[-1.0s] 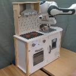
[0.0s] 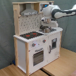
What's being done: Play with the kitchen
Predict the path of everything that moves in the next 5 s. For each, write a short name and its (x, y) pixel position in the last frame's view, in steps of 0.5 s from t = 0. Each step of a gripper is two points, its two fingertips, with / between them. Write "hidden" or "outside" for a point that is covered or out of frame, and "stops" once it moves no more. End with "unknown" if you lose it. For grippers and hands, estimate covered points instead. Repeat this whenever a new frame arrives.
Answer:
small steel pot: (46, 30) (47, 29) (49, 27) (50, 27) (49, 28) (49, 28) (49, 29) (47, 30) (46, 31) (46, 31) (46, 31)
gripper: (50, 29)/(50, 29) (51, 29)/(51, 29) (53, 27)/(53, 27) (53, 28)/(53, 28) (52, 28)/(52, 28) (52, 29)/(52, 29) (51, 30)/(51, 30) (50, 31)/(50, 31) (49, 32)/(49, 32) (47, 32)/(49, 33) (46, 31)/(49, 33)

